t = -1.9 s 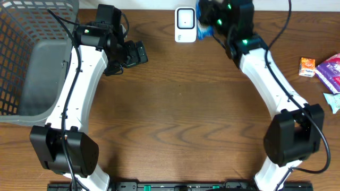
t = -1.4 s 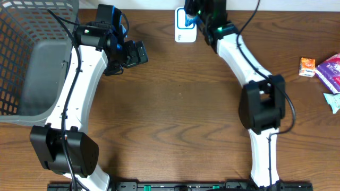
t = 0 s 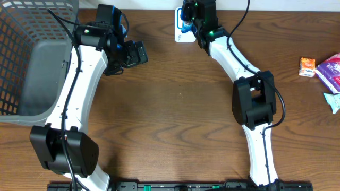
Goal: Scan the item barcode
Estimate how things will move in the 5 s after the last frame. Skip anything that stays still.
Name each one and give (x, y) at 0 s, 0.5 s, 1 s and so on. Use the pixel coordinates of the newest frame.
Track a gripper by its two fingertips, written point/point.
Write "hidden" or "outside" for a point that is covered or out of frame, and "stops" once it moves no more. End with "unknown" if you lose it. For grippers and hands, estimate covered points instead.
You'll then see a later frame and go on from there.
blue Oreo cookie pack: (188, 19) (232, 25) (277, 37) (310, 64) (317, 76) (309, 88) (305, 92) hidden hidden hidden (305, 92)
right gripper: (184, 19)/(184, 11) (229, 19)/(229, 11) (276, 27)/(275, 18) (312, 53)/(309, 44) (325, 62)/(321, 52) outside (313, 46)/(307, 37) (280, 67)/(277, 52) (225, 103)/(227, 76) (222, 109)/(222, 82) (225, 110)/(222, 86)

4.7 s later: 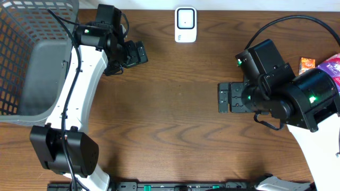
right gripper: (220, 111)/(220, 84) (227, 110)/(223, 87) (233, 102)/(258, 93) (232, 106)/(263, 99) (236, 109)/(266, 103) (239, 109)/(270, 104) (241, 109)/(273, 105) (243, 108)/(276, 106) stops

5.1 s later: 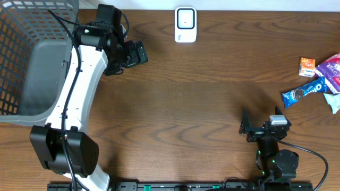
left gripper: (146, 60)/(141, 44) (146, 60)/(141, 44) (143, 66)/(138, 50) (133, 92)/(120, 78) (126, 106)/(97, 102) (119, 105)/(85, 109) (113, 105)/(82, 109) stops

